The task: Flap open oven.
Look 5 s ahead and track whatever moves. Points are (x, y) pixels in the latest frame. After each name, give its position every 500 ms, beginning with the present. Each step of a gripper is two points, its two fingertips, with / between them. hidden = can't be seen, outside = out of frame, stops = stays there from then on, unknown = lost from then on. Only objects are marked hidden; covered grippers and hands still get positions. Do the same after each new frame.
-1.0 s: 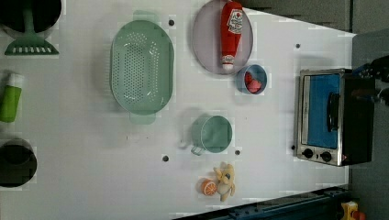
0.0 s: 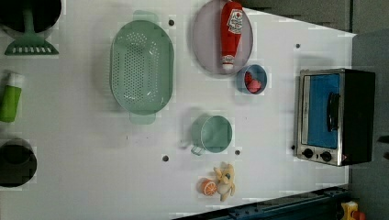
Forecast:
blue oven door with black handle: (323, 111) (323, 111) (323, 111) (323, 111) (323, 111) (323, 111) (323, 111) (323, 111) (321, 111) (309, 111) (296, 110)
robot gripper: (378, 139)/(384, 156) (361, 142)/(365, 150) (362, 130)/(362, 134) (358, 125)/(358, 128) (348, 116)/(348, 119) (338, 113)/(338, 117) (335, 113)/(335, 117) (332, 113)/(332, 116) (324, 111)/(324, 115) (301, 110)/(301, 113) (281, 109)/(281, 113)

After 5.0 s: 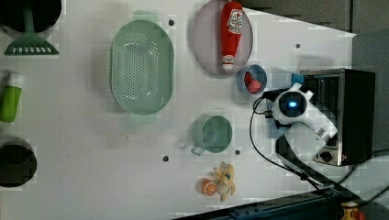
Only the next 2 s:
robot gripper: (280, 109)/(280, 113) (275, 107)/(275, 112) (274, 103)/(274, 110) (302, 96)/(302, 104) (337, 92)/(338, 100)

